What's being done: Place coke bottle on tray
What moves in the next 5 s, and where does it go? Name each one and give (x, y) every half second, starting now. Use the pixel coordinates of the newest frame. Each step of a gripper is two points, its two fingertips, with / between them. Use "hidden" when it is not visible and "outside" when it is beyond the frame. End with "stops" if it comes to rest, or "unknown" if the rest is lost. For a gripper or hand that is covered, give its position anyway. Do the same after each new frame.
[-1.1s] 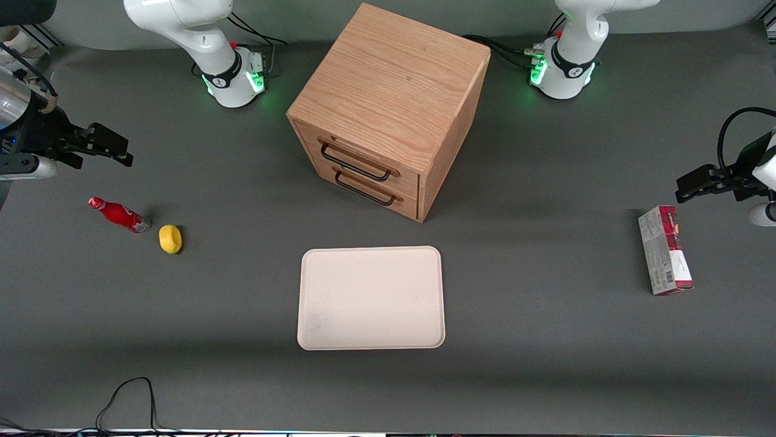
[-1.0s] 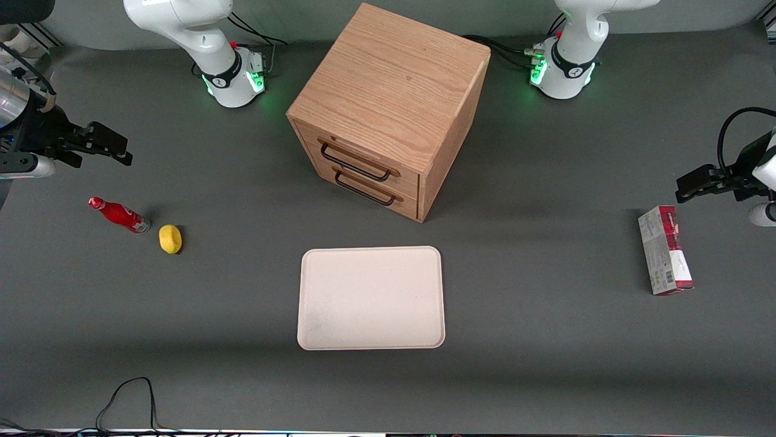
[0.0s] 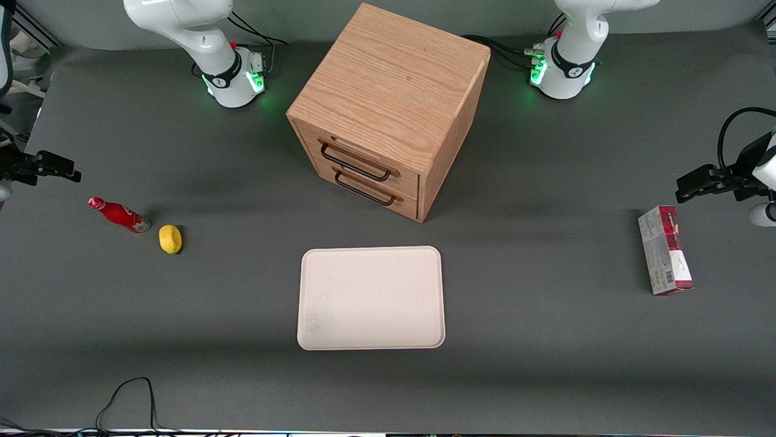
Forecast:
red coke bottle: (119, 215) (119, 215) (119, 215) (119, 215) (119, 215) (120, 217) (116, 222) (115, 220) (156, 227) (261, 262) (308, 310)
gripper: (40, 181)/(80, 178) (57, 190)/(92, 186) (79, 198)/(111, 193) (89, 205)/(120, 200) (96, 208)/(116, 204) (100, 209)/(110, 207) (95, 214)/(106, 211) (83, 217)/(96, 213) (126, 221)/(142, 216) (246, 257)/(261, 252) (295, 302)/(308, 298)

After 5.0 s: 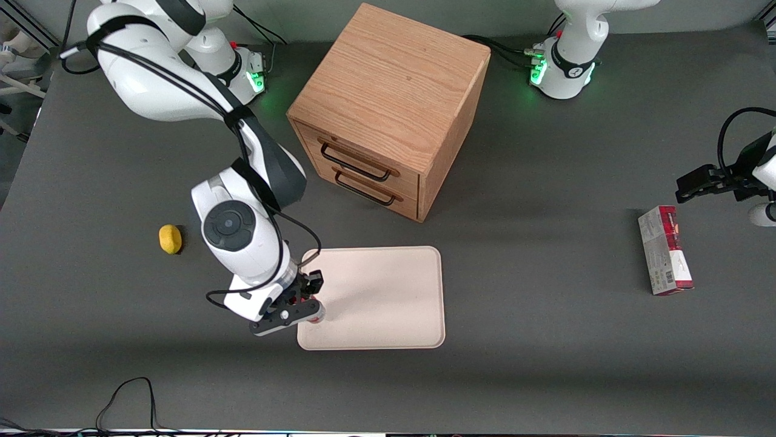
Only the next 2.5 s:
gripper: (295, 302)/(308, 298) (301, 314)/(314, 309) (301, 317)/(320, 310) (278, 318)/(316, 308) (179, 259)/(219, 261) (119, 175)/(161, 176)

